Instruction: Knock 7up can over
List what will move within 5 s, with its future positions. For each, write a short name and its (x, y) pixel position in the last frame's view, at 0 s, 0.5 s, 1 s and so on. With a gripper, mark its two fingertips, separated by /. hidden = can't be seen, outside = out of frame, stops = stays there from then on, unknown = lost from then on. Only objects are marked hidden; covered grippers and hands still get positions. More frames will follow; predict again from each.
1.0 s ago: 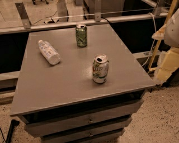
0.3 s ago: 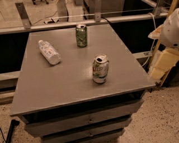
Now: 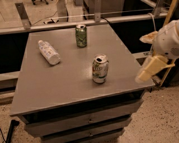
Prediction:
white and green 7up can: (100, 69) (100, 69) (100, 69) (100, 69) (100, 69) (100, 69) (100, 68) (102, 59) (104, 45) (87, 48) (76, 59)
robot gripper with yellow fingers: (137, 80)/(140, 39) (125, 73)/(131, 32) (117, 75)/(122, 38) (111, 81)/(114, 47) (104, 82)/(108, 49) (97, 79)/(101, 51) (91, 71)/(95, 56) (93, 62)/(96, 47) (94, 52)/(94, 35) (80, 60)/(75, 42) (71, 73)/(66, 55)

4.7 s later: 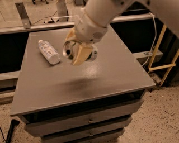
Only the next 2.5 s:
white and green 7up can: (80, 51) (75, 63) (73, 68) (73, 70) (73, 72) (74, 73)
robot gripper with yellow fingers: (73, 64)/(67, 46) (70, 78)/(65, 59) (72, 84)/(63, 62) (76, 87)/(62, 60) (81, 90)/(61, 58) (83, 91)/(63, 59)

